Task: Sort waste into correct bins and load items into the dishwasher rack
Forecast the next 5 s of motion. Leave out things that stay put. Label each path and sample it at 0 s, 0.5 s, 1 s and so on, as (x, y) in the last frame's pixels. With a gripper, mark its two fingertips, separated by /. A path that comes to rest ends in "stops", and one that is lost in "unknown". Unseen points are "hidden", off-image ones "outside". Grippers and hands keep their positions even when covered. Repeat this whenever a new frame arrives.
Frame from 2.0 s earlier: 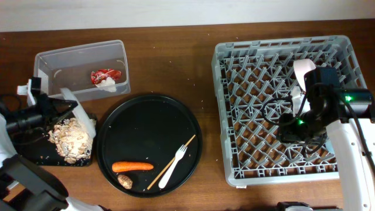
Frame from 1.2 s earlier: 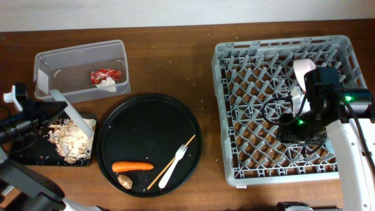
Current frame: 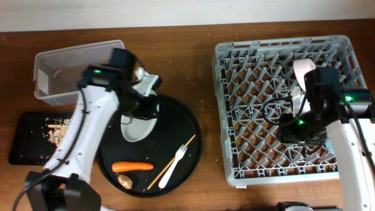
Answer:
white plate: (139, 117) (162, 127) (162, 127) (162, 127) (161, 127) (158, 128) (175, 104) hidden hidden hidden (260, 64)
robot's left gripper: (157, 115)/(157, 115) (180, 127)/(183, 127) (126, 125)/(138, 124) (90, 132)/(104, 125) (90, 131)/(105, 125) (90, 131)/(105, 124) stops
robot's right gripper: (277, 137)/(292, 139) (277, 138)/(292, 139) (260, 130)/(289, 134) (179, 142)/(200, 134) (180, 129)/(191, 128) (183, 126)/(184, 126) (195, 105)/(196, 105) (324, 57)/(325, 57) (305, 65)/(305, 65) (253, 82)/(259, 81) (268, 93)/(285, 94)

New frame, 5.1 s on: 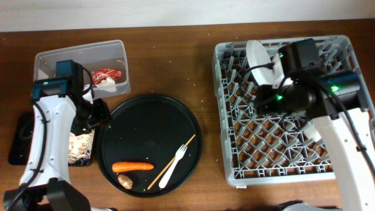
white plastic fork: (173, 166) (173, 166) (173, 168) (183, 166) (223, 145) (240, 138) (233, 144) stops
wooden chopstick: (171, 162) (171, 162) (172, 163) (168, 160) (166, 158) (166, 159) (166, 159) (166, 159) (168, 160) (171, 162) (181, 156)
orange carrot: (132, 167) (132, 167) (132, 167) (132, 167) (132, 167) (132, 167) (132, 167) (132, 167) (132, 167) (134, 171) (141, 175)
brown food scrap: (125, 182) (125, 182) (125, 182) (125, 182) (125, 182) (125, 182) (125, 182) (125, 182) (125, 182) (132, 184) (145, 188)
robot's right gripper: (253, 104)/(270, 105) (173, 156)/(187, 154) (178, 151)/(188, 152) (185, 153)/(185, 153) (233, 111)/(234, 111) (237, 106)/(238, 105) (220, 105)/(232, 103) (156, 150)/(181, 151) (165, 154)/(182, 159) (175, 155)/(176, 155) (183, 148)/(183, 148)

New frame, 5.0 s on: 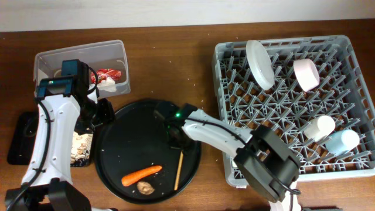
wooden chopstick: (181, 156) (233, 133) stops
orange carrot: (141, 175) (144, 176) (144, 176) (144, 176) (145, 176) (146, 179) (149, 175) (103, 153) (61, 146) (56, 152) (59, 154)
brown food scrap: (145, 188) (149, 187) (150, 186) (150, 186) (150, 186) (145, 193) (140, 194) stops
robot's left gripper: (95, 129)/(114, 122) (95, 129)/(114, 122) (95, 129)/(114, 122) (110, 138)/(135, 130) (136, 187)/(152, 163) (134, 179)/(151, 157) (144, 172)/(150, 166) (113, 140)/(119, 133) (40, 149)/(43, 140) (50, 157)/(54, 149) (55, 161)/(61, 147)
robot's right gripper: (183, 148)/(183, 148) (239, 118)/(240, 118) (232, 121)/(244, 119) (260, 121)/(288, 126) (275, 120)/(303, 128) stops

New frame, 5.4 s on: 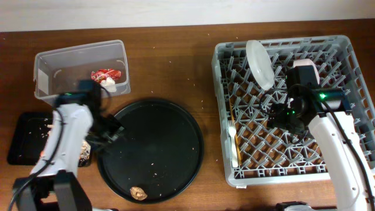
brown food scrap: (138, 193) (138, 193) (139, 193) (142, 191) (110, 160) (70, 143) hidden hidden hidden hidden hidden
robot's left gripper: (108, 150)/(122, 138) (132, 193)/(147, 184) (130, 196)/(147, 186) (137, 194)/(145, 189) (126, 147)/(131, 142) (53, 146)/(57, 139) (60, 156)/(65, 148) (69, 143)/(78, 131) (101, 130)/(133, 126) (69, 143)/(107, 136) (64, 146)/(102, 137)
robot's right gripper: (274, 122)/(301, 129) (274, 122)/(301, 129) (274, 123)/(301, 130) (274, 123)/(302, 130) (274, 123)/(301, 130) (274, 123)/(301, 130) (274, 124)/(302, 130) (273, 124)/(303, 131) (260, 109)/(290, 111) (280, 127)/(316, 128) (280, 139)/(316, 141)

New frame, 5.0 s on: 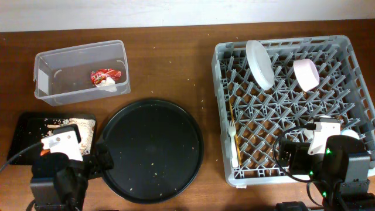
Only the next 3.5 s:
robot's left gripper: (64, 146)/(102, 137) (65, 146)/(103, 138) (65, 146)/(103, 138) (65, 147)/(103, 138) (63, 151)/(102, 142) (87, 129)/(120, 127) (94, 136)/(125, 133) (94, 136)/(125, 133)
robot's right gripper: (280, 139)/(316, 141) (284, 151)/(320, 152) (262, 125)/(293, 121) (261, 129)/(292, 125) stops

